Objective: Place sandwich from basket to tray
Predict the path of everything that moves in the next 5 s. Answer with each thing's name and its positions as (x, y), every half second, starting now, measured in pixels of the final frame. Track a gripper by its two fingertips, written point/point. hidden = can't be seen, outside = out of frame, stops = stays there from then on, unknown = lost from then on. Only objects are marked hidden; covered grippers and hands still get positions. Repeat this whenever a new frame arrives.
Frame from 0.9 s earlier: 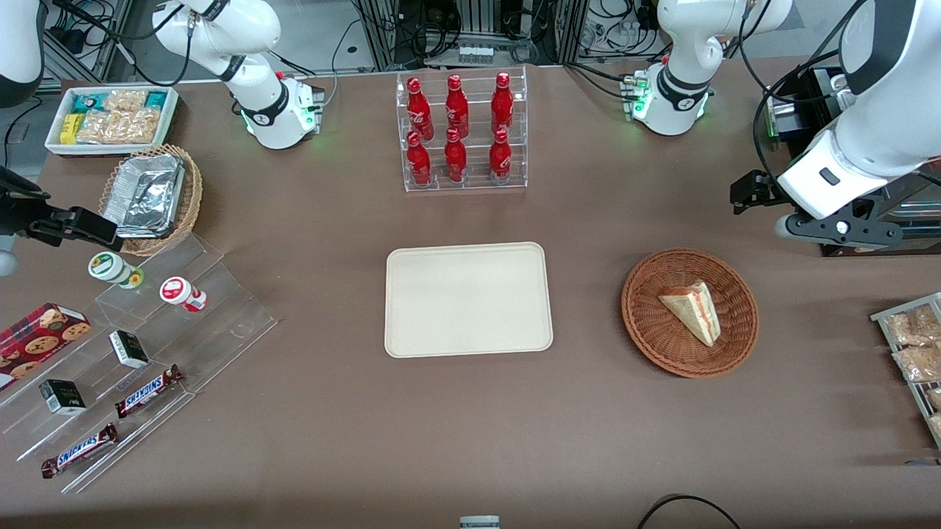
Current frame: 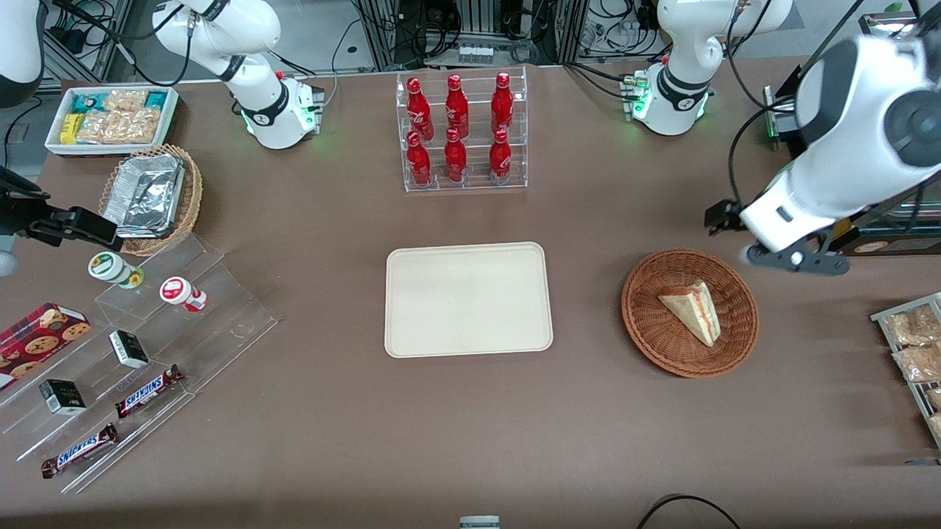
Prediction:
triangular sandwich: (694, 312) (694, 312) (694, 312) (694, 312) (694, 312) (694, 310) (695, 308) (695, 306) (655, 303) (565, 297) (502, 292)
gripper: (713, 231)/(768, 238) (684, 276)/(731, 283) (683, 287)/(729, 290) (682, 300)/(721, 284) (691, 297)/(725, 275) (682, 308)/(712, 285) (678, 308)/(701, 291) (688, 297)/(698, 290) (652, 285)/(660, 282) (557, 276)/(565, 275) (497, 274)/(504, 272)

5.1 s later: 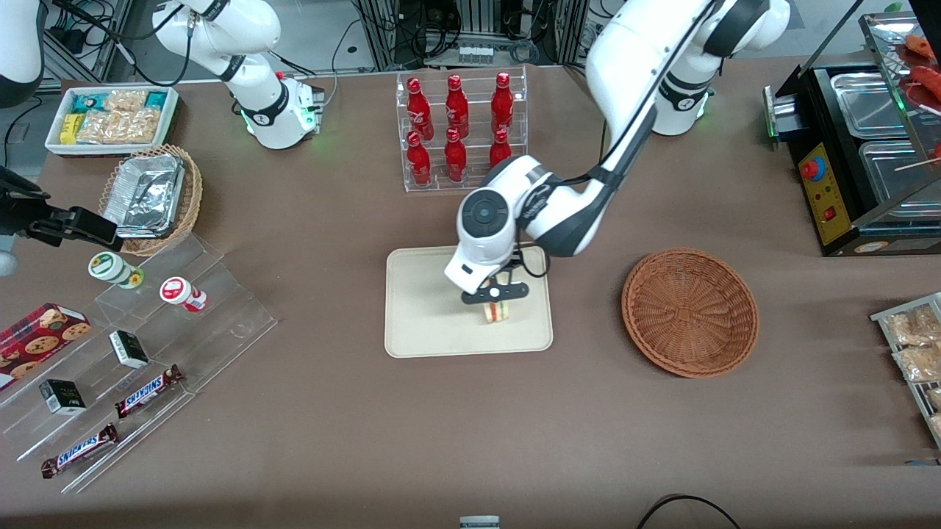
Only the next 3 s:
gripper: (489, 274)/(496, 273) (471, 272)/(479, 271) (469, 277)/(481, 274) (452, 278)/(491, 270) (489, 278)/(534, 269) (573, 286)/(622, 279) (674, 258)/(727, 258)

